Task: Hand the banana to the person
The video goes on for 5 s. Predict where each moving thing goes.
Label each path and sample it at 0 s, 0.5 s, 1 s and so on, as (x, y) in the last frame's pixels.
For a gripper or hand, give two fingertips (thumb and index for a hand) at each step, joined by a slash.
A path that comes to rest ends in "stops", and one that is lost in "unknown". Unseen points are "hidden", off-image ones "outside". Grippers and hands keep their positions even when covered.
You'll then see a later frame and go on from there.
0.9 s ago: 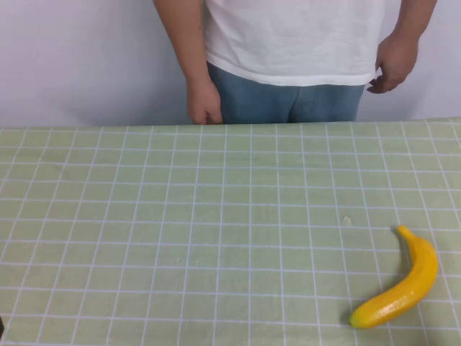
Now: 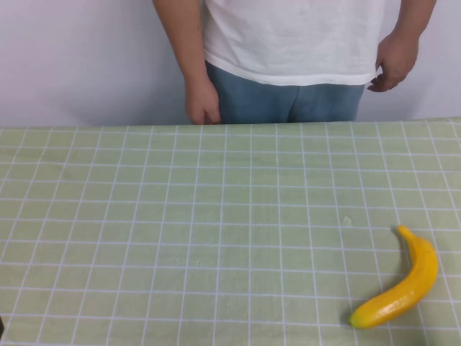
yellow banana: (409, 285) (409, 285) (409, 285) (409, 285) (409, 285) (409, 285) (405, 285) (405, 269) (435, 179) (397, 105) (278, 110)
hand on the left: (217, 123)/(203, 128) (218, 123)/(204, 128) (215, 123)/(202, 127) (213, 122)/(200, 126) (214, 123)/(201, 127) (219, 122)/(208, 125) (235, 114)/(242, 115) (175, 141)/(225, 192) (168, 144)/(230, 213) (174, 140)/(240, 208) (178, 137)/(244, 185)
robot's right gripper: outside outside outside outside (458, 258)/outside (390, 279)/(423, 294) (388, 277)/(417, 290) (406, 265)/(406, 265) outside (414, 61)/(414, 60) (276, 93)/(276, 93)

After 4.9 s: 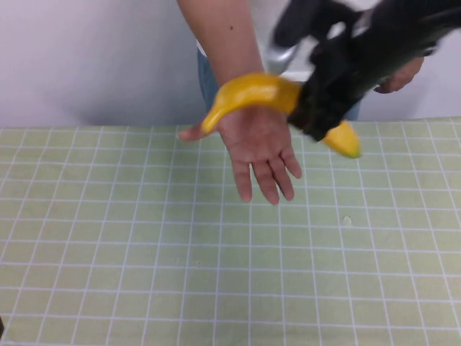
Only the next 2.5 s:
yellow banana: (285, 103) (251, 139) stops
hand on the left: (179, 136)/(246, 200) (170, 142)/(233, 125) (167, 147)/(224, 130) (168, 147)/(227, 129) stops
robot's right gripper: (295, 78)/(295, 77) (264, 119)/(277, 88) (351, 45)/(355, 40) (396, 121)/(397, 120) (441, 204)/(441, 204) (459, 207)/(459, 207)

